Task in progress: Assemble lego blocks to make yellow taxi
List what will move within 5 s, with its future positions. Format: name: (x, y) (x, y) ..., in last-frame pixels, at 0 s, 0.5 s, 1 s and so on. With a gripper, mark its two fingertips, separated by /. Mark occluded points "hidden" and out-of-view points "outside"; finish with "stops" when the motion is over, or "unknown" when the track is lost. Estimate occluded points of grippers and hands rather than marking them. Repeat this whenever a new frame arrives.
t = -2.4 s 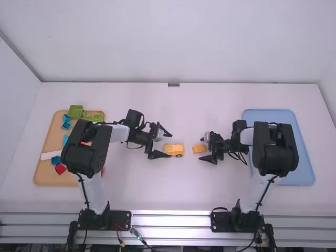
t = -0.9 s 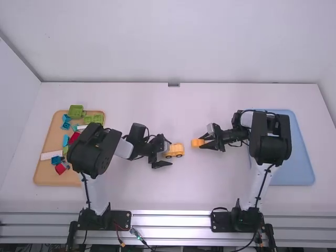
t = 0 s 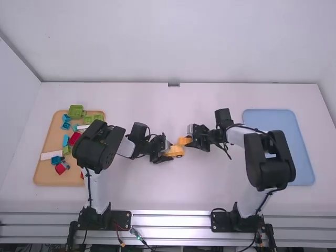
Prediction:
yellow lego block: (185, 141) (178, 145) (179, 146) (179, 146) (179, 146) (178, 145) (177, 144) (177, 144) (177, 143) (179, 143) (181, 143)
robot's left gripper: (172, 146)/(173, 158) (175, 145)/(174, 156) (176, 144)/(174, 156) (176, 145)/(174, 156) (176, 145)/(174, 156) (176, 145)/(174, 156) (175, 143)/(174, 154) (175, 143)/(174, 154) (175, 142)/(174, 153) stops
robot's right gripper: (185, 144)/(185, 139) (178, 149)/(178, 143) (177, 150)/(177, 145) (177, 150)/(177, 144) (178, 149)/(178, 144) (176, 149)/(177, 144) (175, 148)/(175, 143) (175, 148)/(176, 143) (175, 147)/(175, 141) (175, 147)/(175, 141) (180, 148)/(180, 143)

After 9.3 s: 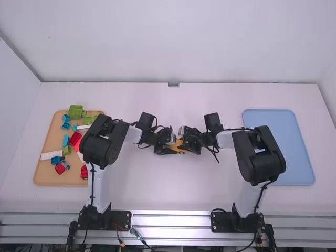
yellow toy car base with wheels: (176, 148) (176, 147) (176, 147) (175, 147) (175, 145) (174, 143) (189, 142) (228, 140) (267, 138) (265, 141) (264, 143)
yellow lego block: (180, 143) (180, 143) (179, 142) (179, 142) (178, 141) (178, 141) (193, 139) (231, 137) (269, 135) (267, 137) (266, 139)
robot's left gripper: (177, 141)/(176, 152) (177, 141)/(176, 152) (177, 140)/(176, 151) (175, 138)/(174, 156) (166, 116)/(167, 137) (151, 101)/(157, 124) (149, 100)/(156, 122) (147, 93)/(155, 115) (148, 89)/(157, 109) (143, 86)/(157, 103) (140, 77)/(158, 96)
robot's right gripper: (179, 147)/(179, 141) (179, 151)/(180, 141) (176, 145)/(177, 126) (187, 144)/(190, 127) (175, 152)/(179, 134) (173, 151)/(176, 138) (179, 145)/(182, 136) (242, 124)/(252, 118) (260, 140)/(271, 141) (255, 134)/(276, 136) (244, 94)/(271, 87)

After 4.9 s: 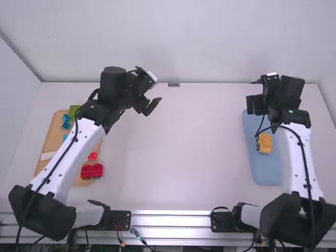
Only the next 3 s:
robot's left gripper: (143, 80)/(160, 99) (123, 73)/(144, 88) (86, 78)/(105, 81) (93, 108)/(100, 108) (101, 129)/(101, 129) (105, 139)/(105, 139) unknown
robot's right gripper: (250, 100)/(276, 95) (240, 89)/(266, 78) (248, 90)/(268, 86) (253, 110)/(262, 110) (251, 130)/(251, 130) (246, 140)/(246, 140) unknown

